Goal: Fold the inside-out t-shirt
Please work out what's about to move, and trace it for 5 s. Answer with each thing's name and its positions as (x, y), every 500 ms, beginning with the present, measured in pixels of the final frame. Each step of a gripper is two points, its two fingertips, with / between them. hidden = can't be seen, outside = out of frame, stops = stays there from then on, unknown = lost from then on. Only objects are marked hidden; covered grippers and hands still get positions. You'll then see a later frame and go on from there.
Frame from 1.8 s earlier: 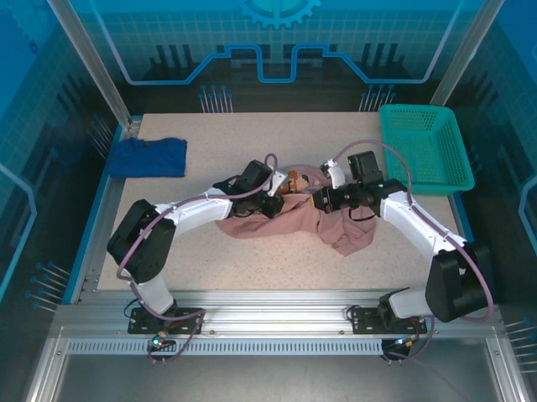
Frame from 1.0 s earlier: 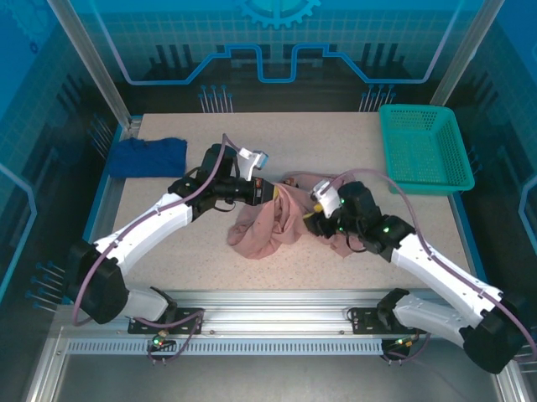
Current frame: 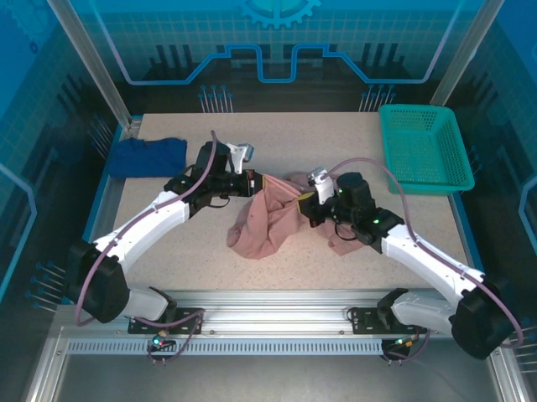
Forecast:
robot's left gripper: (263, 182)/(263, 182) (246, 187)/(259, 188) (269, 208)/(279, 212) (278, 202)/(288, 207) (287, 195)/(287, 195) (281, 198)/(281, 198) (266, 186)/(269, 186) (260, 205)/(274, 207) (283, 204)/(283, 204) (278, 198)/(278, 198) (278, 200)/(278, 200)
robot's right gripper: (298, 201)/(298, 201) (299, 200)/(299, 200) (299, 196)/(299, 196) (302, 194)/(302, 194) (315, 194)/(316, 194) (302, 222)/(315, 210) (295, 208)/(296, 208) (295, 198)/(295, 198) (311, 190)/(313, 189) (301, 212)/(310, 202) (291, 203)/(300, 196)

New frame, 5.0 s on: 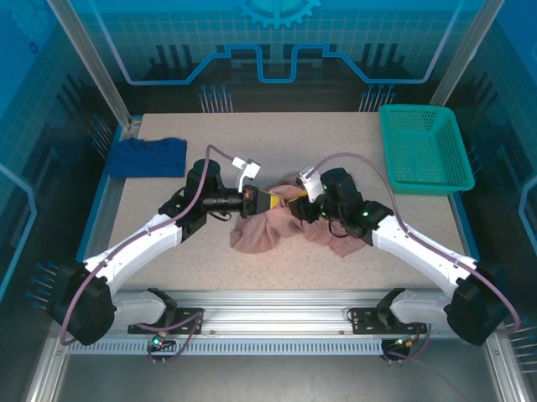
robot's left gripper: (278, 200)/(278, 200) (266, 191)/(266, 191) (252, 196)/(265, 200) (274, 199)/(284, 206) (289, 198)/(292, 200) (287, 198)/(287, 198) (279, 193)/(279, 193) (278, 192)/(278, 192) (278, 192)/(278, 192) (256, 185)/(265, 186) (265, 202)/(282, 212)
robot's right gripper: (291, 202)/(299, 196) (310, 181)/(310, 181) (301, 186)/(301, 186) (300, 187)/(300, 187) (302, 188)/(302, 188) (312, 184)/(312, 184) (307, 200)/(315, 193) (290, 221)/(299, 210) (296, 213)/(296, 213) (302, 199)/(303, 198) (297, 197)/(297, 197)

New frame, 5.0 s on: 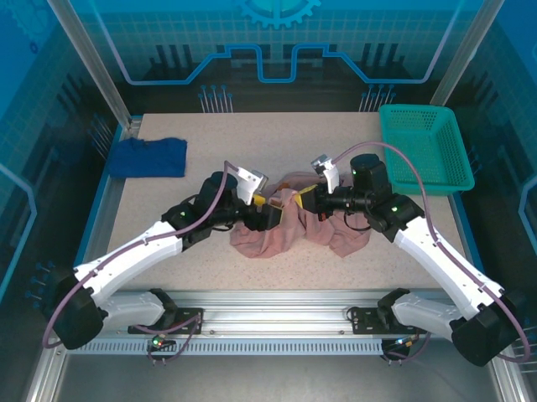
robot's left gripper: (265, 201)/(282, 212) (270, 200)/(282, 207) (272, 196)/(283, 202) (281, 198)/(281, 198) (273, 197)/(273, 197) (250, 205)/(256, 205) (254, 212)/(266, 215) (259, 214)/(268, 218) (264, 211)/(272, 215) (265, 211)/(274, 216) (271, 216)/(277, 219)
robot's right gripper: (297, 197)/(297, 197) (298, 197)/(298, 197) (298, 197)/(298, 197) (304, 196)/(304, 196) (310, 192)/(310, 192) (292, 199)/(292, 199) (288, 199)/(289, 199) (290, 199)/(290, 199) (291, 199)/(291, 199) stops

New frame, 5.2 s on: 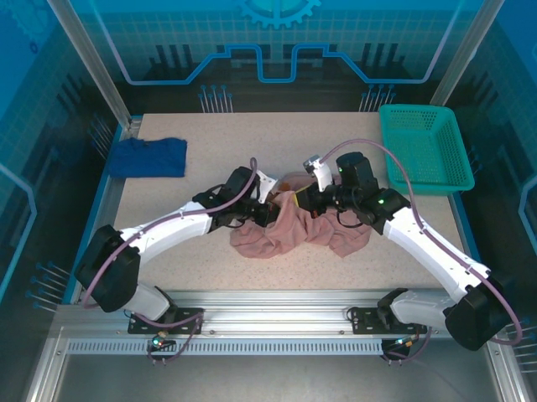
robot's left gripper: (277, 212)/(278, 212) (269, 200)/(269, 200) (267, 204)/(267, 204) (254, 194)/(254, 194) (261, 214)/(274, 219) (272, 200)/(292, 208) (269, 196)/(282, 201) (267, 197)/(282, 202) (264, 201)/(278, 205) (262, 201)/(274, 204) (261, 205)/(268, 207)
robot's right gripper: (295, 196)/(295, 196) (304, 191)/(305, 191) (302, 193)/(303, 193) (301, 192)/(301, 192) stops

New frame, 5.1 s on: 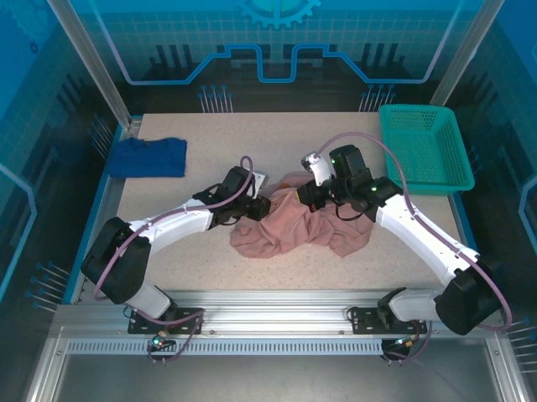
pink t-shirt: (300, 215) (301, 216) (301, 218) (302, 222) (302, 224) (299, 219) (296, 213) (293, 207) stops
robot's left gripper: (261, 205)/(267, 206) (253, 192)/(253, 192) (250, 217)/(250, 217) (249, 244)/(264, 246) (237, 207)/(255, 202) (254, 208)/(254, 208) (247, 134)/(247, 134) (243, 219)/(258, 219) (259, 214)/(277, 216) (274, 204)/(274, 204) (276, 190)/(276, 190)
robot's right gripper: (297, 193)/(297, 193) (311, 188)/(311, 188) (317, 214)/(317, 214) (325, 232)/(336, 229) (300, 176)/(321, 172) (301, 180)/(301, 180) (332, 129)/(333, 129) (313, 215)/(329, 211) (303, 204)/(320, 198) (324, 194)/(325, 194) (311, 206)/(324, 200)

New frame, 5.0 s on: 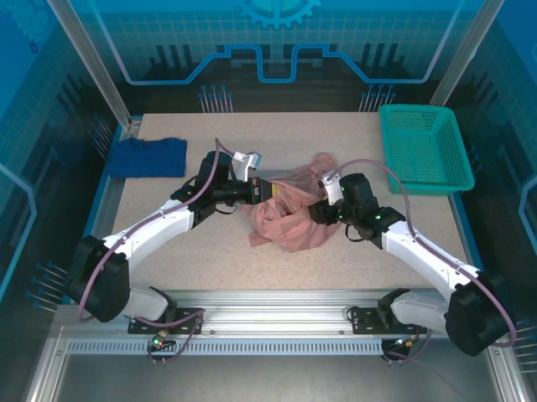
robot's left gripper: (276, 190)/(276, 190) (276, 191)/(276, 191) (262, 192)/(266, 191) (261, 209)/(276, 214) (279, 205)/(280, 205) (280, 197)/(280, 197) (280, 198)/(280, 198) (262, 192)/(262, 192) (254, 201)/(270, 204) (282, 202)/(286, 204) (288, 206)/(288, 206)
robot's right gripper: (312, 206)/(325, 200) (294, 191)/(300, 186) (303, 193)/(303, 193) (301, 193)/(301, 193) (307, 194)/(308, 194) (307, 210)/(321, 202) (289, 220)/(302, 214) (300, 201)/(300, 201) (302, 200)/(302, 200) (305, 200)/(305, 200) (317, 205)/(325, 202)

